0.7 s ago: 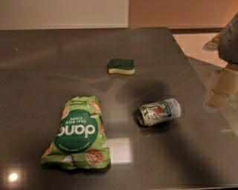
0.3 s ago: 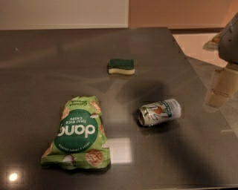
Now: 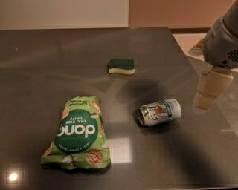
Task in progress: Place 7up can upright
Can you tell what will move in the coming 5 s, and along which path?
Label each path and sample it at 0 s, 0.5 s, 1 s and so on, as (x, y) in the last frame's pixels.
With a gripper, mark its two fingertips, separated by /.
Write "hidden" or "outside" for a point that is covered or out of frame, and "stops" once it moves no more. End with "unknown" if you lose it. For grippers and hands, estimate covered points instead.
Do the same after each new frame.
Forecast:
7up can: (159, 112) (159, 112) (159, 112) (159, 112) (160, 113) (159, 108) (156, 100) (153, 93) (151, 92) (152, 95) (154, 97)
robot gripper: (199, 112)/(190, 53) (181, 124)/(165, 68) (170, 134)/(149, 80) (162, 140)/(138, 93) (152, 131)/(139, 106) (149, 121)/(139, 99) (145, 109)/(137, 88) (142, 99)/(136, 79) (140, 93)/(138, 75) (144, 94)/(143, 75) (148, 96)/(149, 76)

